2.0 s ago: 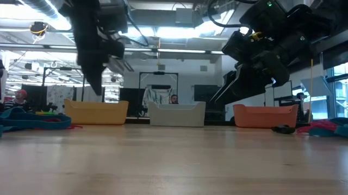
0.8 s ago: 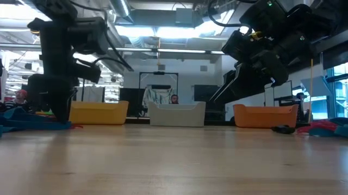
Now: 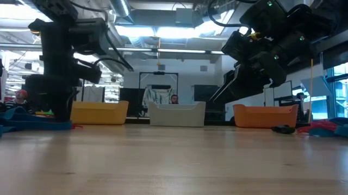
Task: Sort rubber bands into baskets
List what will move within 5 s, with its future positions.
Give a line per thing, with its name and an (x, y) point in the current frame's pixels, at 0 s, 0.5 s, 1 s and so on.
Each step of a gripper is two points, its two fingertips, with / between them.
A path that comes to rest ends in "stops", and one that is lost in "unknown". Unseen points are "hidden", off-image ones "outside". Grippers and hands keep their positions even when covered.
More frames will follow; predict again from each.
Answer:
wide blue rubber band: (35, 121) (38, 121) (43, 120) (68, 113) (119, 98) (161, 81) (171, 85) (173, 94) (172, 102) hidden hidden
wide blue rubber band: (9, 121) (9, 121) (10, 121) (17, 122) (26, 125) stops
robot's left gripper: (67, 120)/(64, 123) (69, 124)/(65, 127) (75, 124)/(74, 124) (107, 99)/(106, 99) (146, 73)/(146, 72) (168, 53)/(169, 53) (172, 65)/(173, 65) (170, 77)/(170, 77) (161, 94)/(166, 96) (154, 78)/(157, 79) (125, 68)/(124, 68)

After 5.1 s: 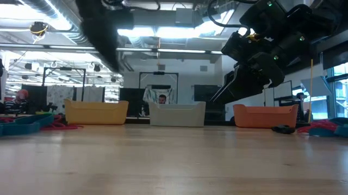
wide blue rubber band: (26, 125) (26, 125) (26, 125) (26, 125) (26, 126) (41, 119) (80, 111) (140, 73) (171, 69) hidden hidden
robot's left gripper: (116, 73)/(115, 72) (69, 100)/(62, 101) (49, 108)/(37, 109) (39, 126)/(25, 129) (38, 130)/(34, 131) (68, 112)/(67, 112) (106, 95)/(106, 95) (159, 47)/(159, 46) (178, 52)/(178, 52) (176, 76)/(176, 76) (165, 88)/(169, 88)

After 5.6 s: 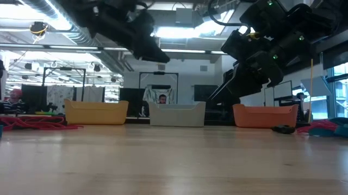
robot's left gripper: (167, 60)/(169, 59) (166, 49)/(167, 47) (166, 49)/(167, 48) (165, 51)/(166, 49) stops
robot's right gripper: (213, 102)/(209, 102) (223, 96)/(220, 97) (281, 96)/(278, 100) (307, 129)/(303, 128) (308, 137)/(305, 134) (302, 128)/(302, 128) (312, 124)/(311, 123) (314, 133)/(309, 130) (308, 133)/(306, 132) (300, 122)/(299, 122) (297, 127)/(294, 125)

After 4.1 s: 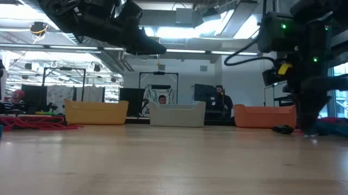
thin red rubber band: (315, 125) (314, 123) (315, 125) (315, 127) (302, 121) (277, 102) (260, 88) (248, 79) (255, 92) (259, 103) hidden
thin red rubber band: (318, 124) (318, 125) (319, 125) (319, 126) (314, 125) (300, 121) (292, 126) (286, 130) stops
thin red rubber band: (321, 124) (321, 125) (321, 126) (321, 126) (319, 126) (312, 127) (308, 129) (305, 131) stops
robot's right gripper: (304, 129)/(303, 128) (300, 123)/(298, 122) (293, 129)/(290, 127) (298, 136)/(296, 134) (279, 116)/(279, 116) (257, 75)/(257, 75) (244, 49)/(244, 49) (249, 54)/(249, 54) (256, 72)/(256, 72) (255, 86)/(256, 86) (258, 93)/(262, 94)

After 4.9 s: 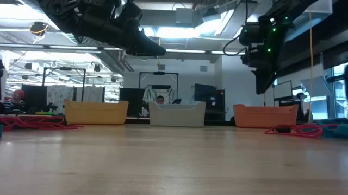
thin red rubber band: (286, 130) (286, 130) (286, 130) (286, 130) (286, 130) (286, 130) (286, 130) (285, 130) (278, 124) (264, 107) (256, 93)
robot's right gripper: (258, 93)/(262, 93) (254, 89)/(256, 91) (260, 85)/(256, 88) (268, 101)/(261, 102) (270, 109)/(263, 110) (280, 132)/(271, 130) (276, 134)/(267, 132) (275, 134)/(275, 134) (268, 122)/(268, 122) (250, 90)/(250, 90) (247, 67)/(247, 67)

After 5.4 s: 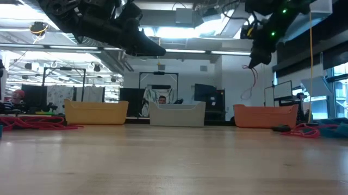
thin red rubber band: (249, 82) (256, 92) (260, 108) hidden hidden hidden hidden hidden hidden hidden hidden
thin red rubber band: (303, 131) (303, 131) (303, 131) (303, 131) (303, 131) (303, 131) (303, 131) (303, 131) (296, 126) (289, 121) (284, 118)
robot's right gripper: (250, 68)/(250, 67) (250, 81)/(250, 81) (254, 101)/(256, 100) (265, 99)/(270, 96) (273, 95)/(275, 97) (279, 90)/(281, 94) (283, 96)/(283, 101) (293, 129)/(294, 127) (288, 140)/(289, 138) (279, 126)/(279, 126) (262, 87)/(262, 87)

